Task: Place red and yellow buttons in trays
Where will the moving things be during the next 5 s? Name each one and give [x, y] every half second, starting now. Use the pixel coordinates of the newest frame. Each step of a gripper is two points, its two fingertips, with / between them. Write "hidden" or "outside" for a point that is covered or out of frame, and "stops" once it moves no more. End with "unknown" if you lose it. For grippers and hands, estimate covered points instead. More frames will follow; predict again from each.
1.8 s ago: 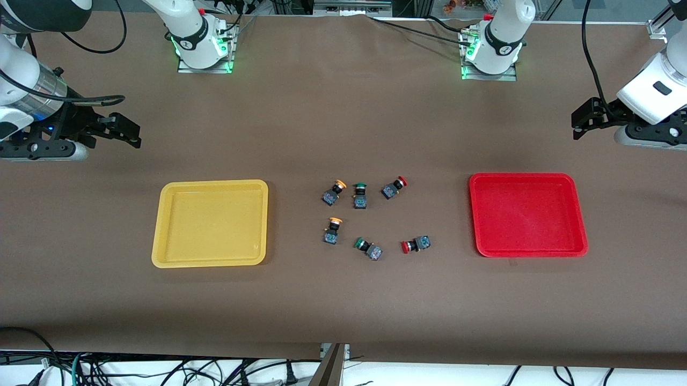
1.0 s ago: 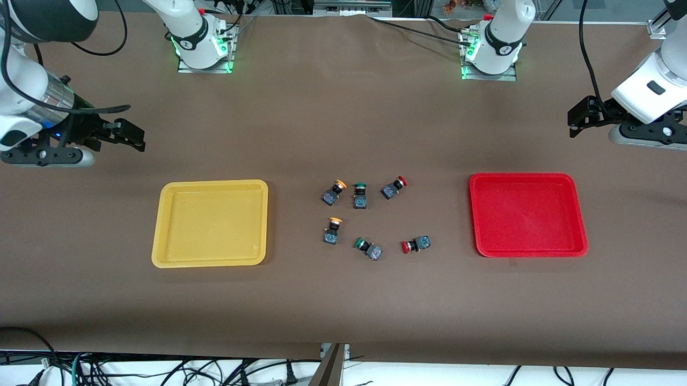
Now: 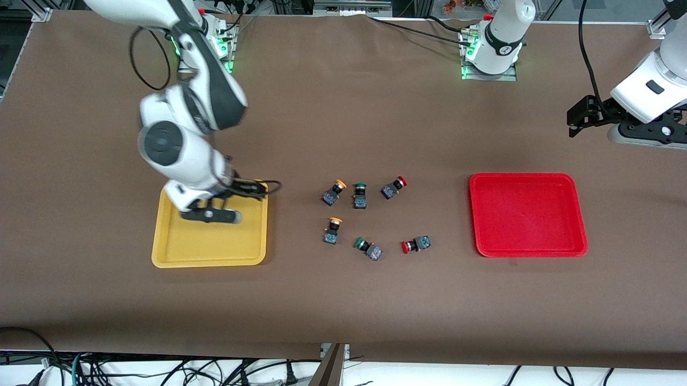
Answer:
yellow push button: [333, 231] [333, 231] [333, 231] [333, 231] [330, 231] [298, 236] [261, 234] [226, 230] [196, 226] hidden [196, 226]
robot's left gripper: [572, 133]/[620, 138] [568, 132]/[616, 138] [568, 132]/[616, 138] [561, 129]/[609, 135] [563, 128]/[611, 134] [553, 129]/[599, 136] [469, 162]/[501, 174] [396, 176]/[423, 189] [380, 180]/[405, 192] [387, 186]/[401, 195] [405, 187]/[417, 193]
robot's right gripper: [225, 195]/[257, 197] [293, 224]/[321, 230] [313, 233]/[339, 239] [320, 232]/[344, 237] [326, 234]/[337, 236] [296, 238]/[309, 239] [228, 236]/[242, 235] [188, 229]/[205, 227] [186, 226]/[211, 225] [225, 216]/[253, 221] [257, 205]/[282, 214]

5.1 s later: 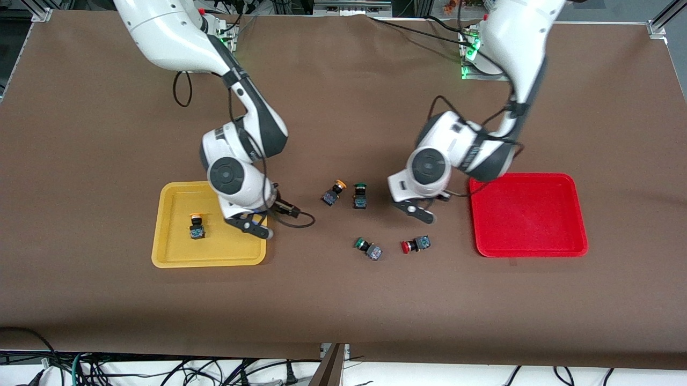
yellow push button: [334, 193] [334, 193] [334, 193] [334, 193] [297, 202] [265, 207] [248, 210] stops
robot's left gripper: [416, 186]/[428, 193] [493, 203]/[504, 213] [495, 209]/[508, 224] [464, 204]/[482, 231] [424, 223]/[439, 249] [407, 225]/[420, 250] [410, 236]/[415, 248] [453, 222]/[460, 233] [532, 207]/[540, 218] [540, 214]/[547, 225] [528, 198]/[545, 224]
robot's right gripper: [265, 203]/[290, 213] [304, 195]/[325, 208] [324, 187]/[344, 200] [328, 191]/[339, 198] [293, 202]/[305, 207] [236, 208]/[249, 211] [233, 206]/[253, 210] [218, 209]/[248, 215] [172, 177]/[208, 178] [125, 141]/[163, 140] [115, 143]/[155, 140]

